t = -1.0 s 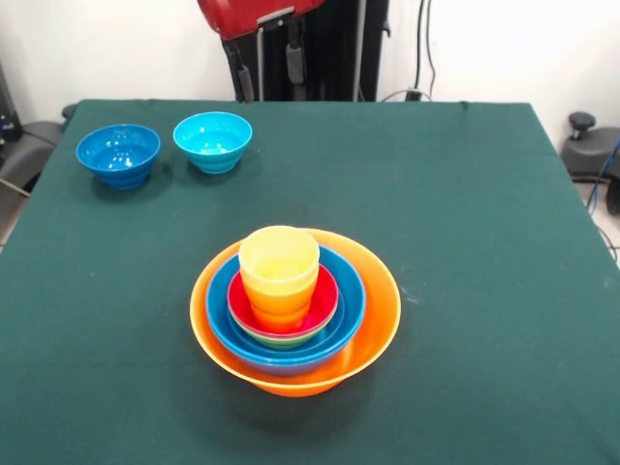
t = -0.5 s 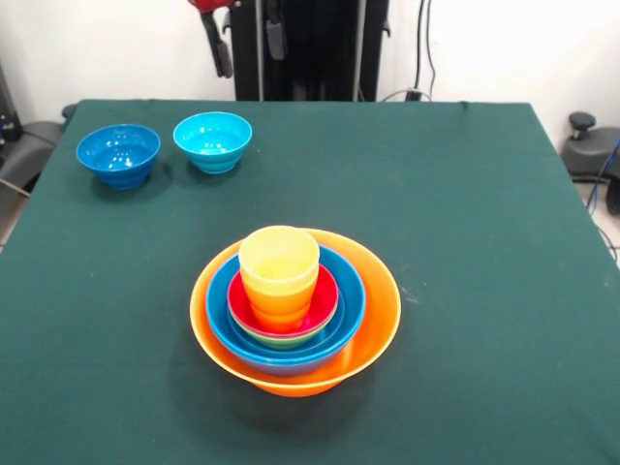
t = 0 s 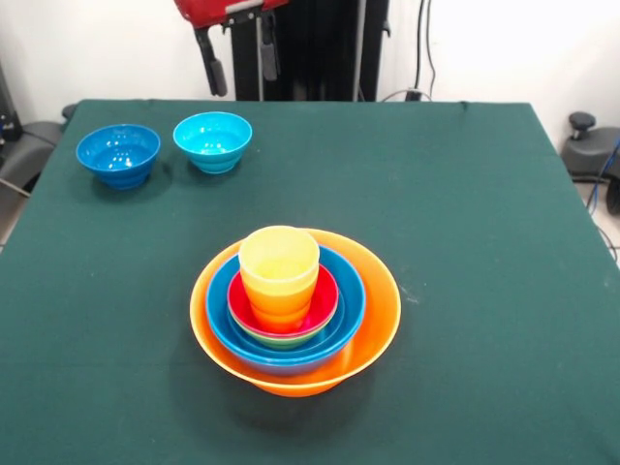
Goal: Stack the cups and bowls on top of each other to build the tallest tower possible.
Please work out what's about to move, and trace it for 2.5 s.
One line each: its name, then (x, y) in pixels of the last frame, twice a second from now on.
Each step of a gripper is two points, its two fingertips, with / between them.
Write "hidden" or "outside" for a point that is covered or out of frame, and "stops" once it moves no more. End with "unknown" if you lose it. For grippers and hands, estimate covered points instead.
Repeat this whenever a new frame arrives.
gripper: (274, 80)/(236, 92) (274, 102)/(238, 113) (273, 127)/(241, 139) (279, 136)/(249, 148) (284, 139)/(254, 152) (249, 126)/(218, 138)

